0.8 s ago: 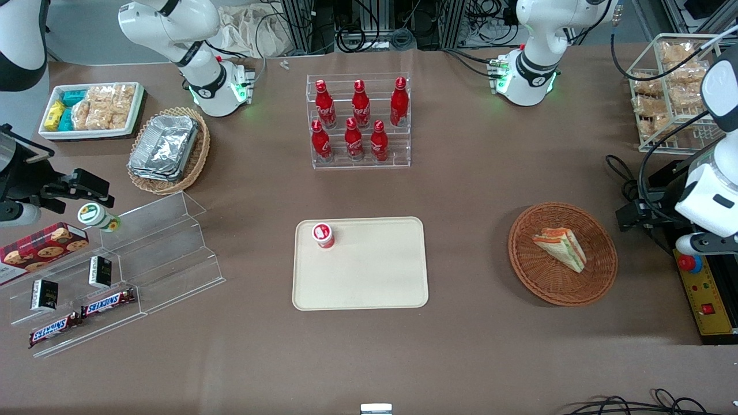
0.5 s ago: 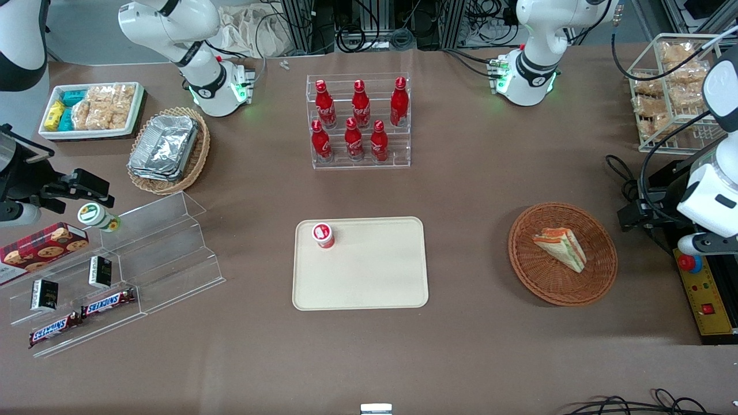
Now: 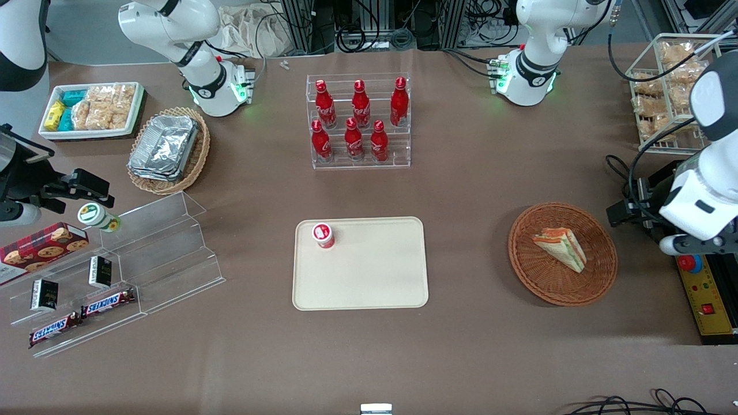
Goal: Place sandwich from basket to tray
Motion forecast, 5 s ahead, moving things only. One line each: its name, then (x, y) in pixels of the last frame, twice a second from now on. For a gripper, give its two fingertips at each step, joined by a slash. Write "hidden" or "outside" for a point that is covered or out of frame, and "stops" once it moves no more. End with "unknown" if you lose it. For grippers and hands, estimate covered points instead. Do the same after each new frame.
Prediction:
wrapped triangular sandwich: (562, 248) (562, 248) (562, 248) (562, 248) (562, 248) (563, 247) (569, 244) (577, 229) (558, 213) (529, 207) hidden
gripper: (612, 225)/(659, 222) (586, 232)/(626, 227) (568, 240)/(601, 228) (559, 252)/(585, 235) (554, 256)/(578, 237) (554, 253)/(574, 236) (568, 248)/(573, 243) (584, 236)/(588, 231) (561, 215)/(567, 211) (505, 206)/(511, 204) (452, 216)/(458, 216)

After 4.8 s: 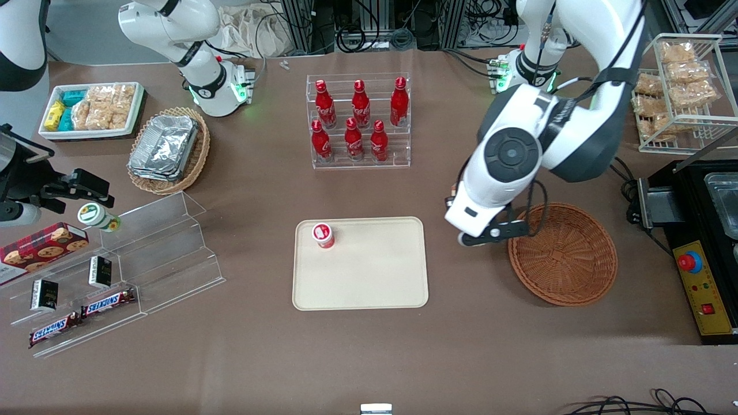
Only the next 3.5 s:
gripper: (468, 210)/(474, 208) (426, 234)/(432, 234) (404, 248)/(409, 248) (398, 250)/(415, 251) (407, 246)/(440, 244) (484, 227)/(524, 227) (565, 209)/(609, 212) (618, 206)/(666, 203)

